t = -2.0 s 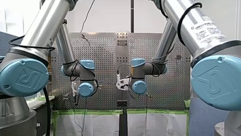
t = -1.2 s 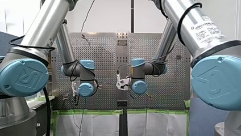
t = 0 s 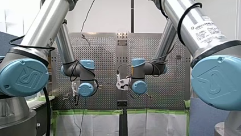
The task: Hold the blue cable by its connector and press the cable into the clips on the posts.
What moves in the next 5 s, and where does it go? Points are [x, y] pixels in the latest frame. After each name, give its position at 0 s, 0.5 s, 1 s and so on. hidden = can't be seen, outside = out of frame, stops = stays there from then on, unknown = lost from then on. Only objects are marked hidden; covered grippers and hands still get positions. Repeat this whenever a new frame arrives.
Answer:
blue cable: [85, 105] [85, 105] [85, 105] [85, 105] [85, 105] [85, 105] [83, 101] [82, 95] [82, 87] [80, 81] [75, 80]
robot's left gripper: [95, 83] [95, 83] [95, 83] [96, 85] [95, 88] [97, 85] [94, 79] [93, 67] [90, 55] [87, 41] [83, 40]
robot's right gripper: [128, 81] [128, 81] [128, 81] [127, 81] [127, 92] [125, 98] [118, 83] [114, 67] [114, 50] [114, 36] [112, 40]

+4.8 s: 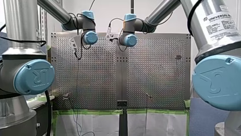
blue cable: [78, 80] [72, 80] [66, 77] [64, 75] [65, 75] [64, 75] [64, 75] [63, 74] [63, 74] [63, 74] [65, 74]
robot's left gripper: [85, 40] [80, 42] [75, 37] [76, 37] [75, 38] [76, 38] [72, 38] [73, 39] [75, 41] [73, 43] [73, 45]
robot's right gripper: [112, 39] [111, 37] [110, 38] [111, 36] [112, 36] [113, 36] [115, 38] [117, 41] [119, 36] stops

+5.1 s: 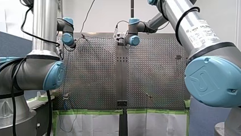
blue cable: [66, 74] [68, 75] [72, 75] stops
robot's left gripper: [73, 45] [76, 47] [76, 40] [79, 35] [81, 36] [82, 35] [82, 35] [88, 35] [88, 37] [89, 38] [91, 38]
robot's right gripper: [118, 37] [118, 37] [119, 39] [119, 41] stops

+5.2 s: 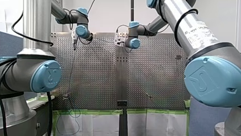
blue cable: [71, 74] [71, 74] [70, 73] [69, 69] [72, 64] [77, 62] [79, 62] [80, 63] [82, 64] [85, 66] [88, 67]
robot's left gripper: [91, 37] [91, 37] [90, 38] [96, 49] [103, 62] [106, 70] [105, 75] [107, 79] [113, 84] [119, 89] [124, 96]
robot's right gripper: [119, 42] [119, 42] [119, 43] [123, 49] [126, 55] [130, 62] [135, 77] [137, 88] [144, 104] [153, 110] [161, 108]

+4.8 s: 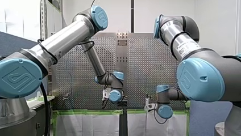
blue cable: [87, 67] [89, 68] [92, 70] [94, 71] [95, 70] stops
robot's left gripper: [121, 93] [129, 99] [136, 107] [135, 110] [140, 105] [142, 100] [142, 98] [142, 96] [143, 97] [141, 95] [141, 98]
robot's right gripper: [157, 108] [163, 106] [161, 104] [164, 103] [168, 99] [166, 96] [168, 94] [171, 95] [172, 94] [171, 93] [170, 93]

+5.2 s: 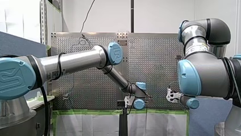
blue cable: [96, 69] [97, 70] [98, 71] [99, 71] [100, 72] [100, 73] [101, 74] [102, 76] stops
robot's left gripper: [140, 98] [139, 97] [137, 100] [138, 95] [138, 95] [139, 95] [141, 97] [144, 96] [147, 100] [151, 98] [151, 98]
robot's right gripper: [170, 94] [171, 92] [171, 90] [172, 92] [171, 89] [171, 89] [170, 89] [169, 90] stops

